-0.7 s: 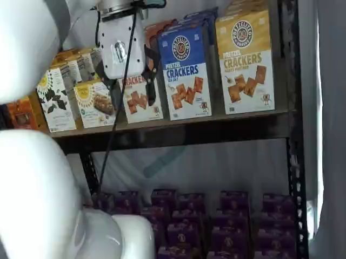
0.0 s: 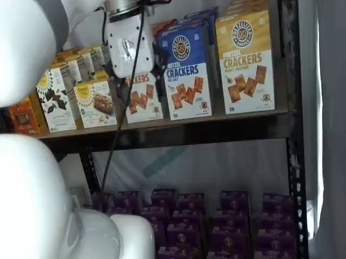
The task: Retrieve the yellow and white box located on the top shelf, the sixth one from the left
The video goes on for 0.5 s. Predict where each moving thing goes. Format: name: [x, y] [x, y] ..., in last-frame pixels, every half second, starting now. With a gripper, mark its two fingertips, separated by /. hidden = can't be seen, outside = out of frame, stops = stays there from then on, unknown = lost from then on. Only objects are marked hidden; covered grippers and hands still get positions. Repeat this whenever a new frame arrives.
white gripper with black fingers: [125, 108]/[161, 102] [160, 90]/[193, 80]

